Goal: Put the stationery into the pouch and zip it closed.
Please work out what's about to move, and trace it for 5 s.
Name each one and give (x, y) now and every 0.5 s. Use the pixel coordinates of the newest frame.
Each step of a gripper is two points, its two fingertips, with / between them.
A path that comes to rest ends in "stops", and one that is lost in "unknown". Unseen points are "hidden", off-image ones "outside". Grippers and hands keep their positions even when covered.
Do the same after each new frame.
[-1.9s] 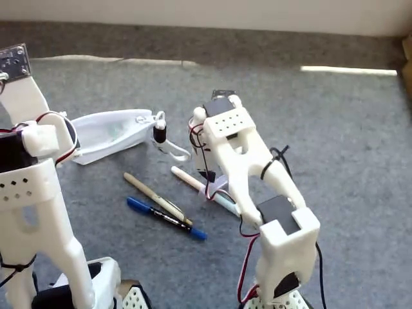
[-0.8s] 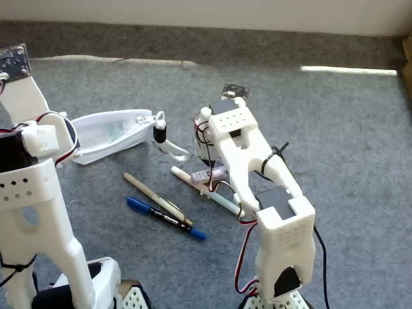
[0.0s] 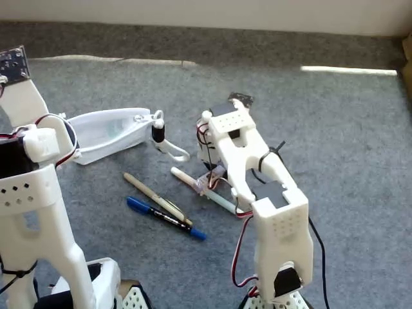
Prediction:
small lilac rectangular case: (210, 179) (209, 176) (207, 179) (197, 177) (181, 164) (151, 136) (118, 118) (108, 121) (103, 130) (100, 137) (102, 140)
right gripper: (210, 169)/(227, 178) (209, 164)/(224, 171) (208, 165)/(222, 168) (195, 164)/(208, 162) (173, 139)/(187, 134) (141, 116)/(155, 109) (105, 97)/(118, 87) (96, 103)/(107, 94) (92, 116)/(102, 106) (87, 127)/(99, 113) (89, 130)/(104, 111)

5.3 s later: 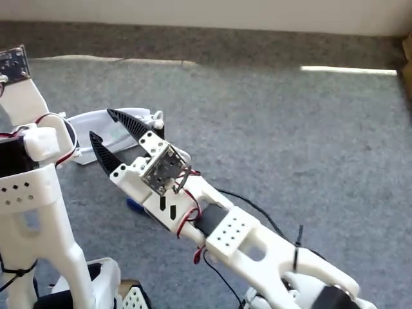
white mesh zipper pouch: (107, 134) (98, 131) (88, 129) (86, 128) (86, 127) (86, 127) (86, 127) (86, 128) (90, 129) (99, 131) (103, 132)
pastel pink and blue pen: hidden hidden hidden (207, 192) (207, 192) (207, 192) hidden hidden hidden (192, 162) (173, 138)
left gripper: (67, 142)/(71, 139) (58, 141)/(61, 139) (48, 141)/(52, 138) (47, 141)/(51, 138) (47, 141)/(51, 138) (47, 141)/(51, 138) (47, 141)/(51, 138) (47, 141)/(51, 138) (50, 140)/(54, 138) (60, 139)/(64, 137) (65, 140)/(68, 137)
right gripper: (90, 132)/(107, 109) (129, 143)/(147, 124) (167, 154)/(187, 139) (185, 178)/(203, 163) (191, 191)/(209, 176) (194, 197)/(210, 181) (195, 203)/(210, 189) (200, 207)/(207, 199) (198, 188)/(206, 182) (183, 153)/(194, 146) (165, 116)/(178, 112)

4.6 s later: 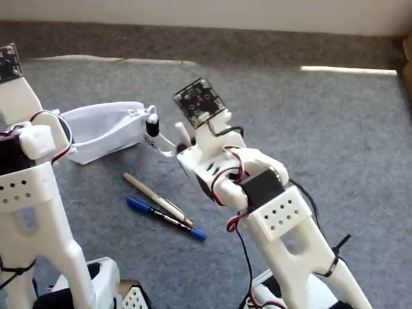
white mesh zipper pouch: (101, 131) (104, 133) (105, 133) (105, 133) (105, 133) (106, 134) (108, 137) (111, 137) (111, 138) (111, 138) (107, 136)
pastel pink and blue pen: (192, 162) (169, 132) (158, 111) (149, 92) (140, 86) (109, 127) (97, 148) (100, 147) (100, 146) stops
left gripper: (62, 139)/(66, 136) (65, 140)/(69, 138) stops
right gripper: (180, 145)/(192, 139) (161, 108)/(175, 105) (159, 86)/(175, 86) (154, 70)/(173, 72) (146, 69)/(165, 71) (110, 118)/(127, 113) (99, 143)/(109, 135) (104, 142)/(113, 134) (111, 150)/(122, 140) (119, 158)/(131, 145) (128, 167)/(141, 152)

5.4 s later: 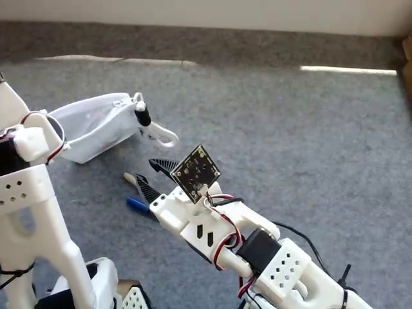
white mesh zipper pouch: (92, 127) (66, 121) stops
beige pen: (158, 199) (158, 199) (158, 199) (158, 199) (158, 199) (159, 198) (174, 200) (187, 207) (187, 208) (184, 205) (184, 205)
left gripper: (55, 139)/(59, 136) (34, 140)/(38, 137) stops
right gripper: (136, 174)/(149, 160) (136, 182)/(148, 168) (146, 203)/(159, 187) (153, 212)/(165, 196) (161, 218)/(173, 201) (160, 209)/(172, 194) (176, 207)/(183, 196) (187, 213)/(193, 204) (183, 213)/(191, 200) (174, 207)/(183, 194) (172, 206)/(180, 192)

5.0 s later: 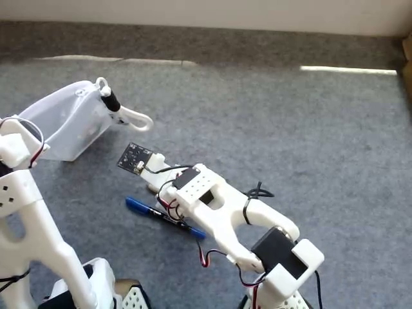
white mesh zipper pouch: (66, 122) (66, 122) (66, 122) (66, 122) (66, 122) (94, 126) (121, 129) (148, 133) (158, 135) (151, 134) (149, 135)
pastel pink and blue pen: hidden hidden hidden hidden hidden hidden hidden (134, 142) (144, 146) (138, 144) hidden
beige pen: (184, 205) (193, 207) hidden hidden hidden hidden hidden hidden hidden (179, 207) (164, 191)
left gripper: (34, 142)/(38, 139) (34, 142)/(38, 139) (34, 142)/(38, 139) (34, 142)/(38, 139) (34, 142)/(38, 139) (59, 140)/(62, 138) (83, 139)/(87, 136) (107, 137)/(111, 135) (117, 138)/(120, 136) (110, 136)/(114, 135) (107, 137)/(111, 135)
right gripper: (172, 206)/(180, 192) (183, 207)/(189, 197) (194, 209)/(200, 201) (191, 205)/(197, 198) (187, 203)/(194, 196) (186, 201)/(192, 194) (184, 199)/(191, 192) (182, 197)/(189, 190) (179, 190)/(187, 182) (153, 198)/(162, 187) (141, 178)/(152, 168)

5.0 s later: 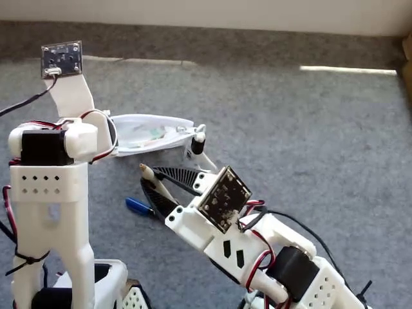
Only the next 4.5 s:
beige pen: (164, 191) (149, 166) (148, 139) (152, 126) (152, 119) (147, 121) (146, 126) (155, 124) stops
right gripper: (141, 178)/(152, 168) (131, 156)/(144, 145) (136, 136)/(148, 124) (142, 119)/(155, 109) (143, 110)/(156, 101) (136, 112)/(149, 103) (135, 117)/(147, 108) (157, 107)/(172, 104) (163, 105)/(179, 102) (166, 107)/(188, 97)

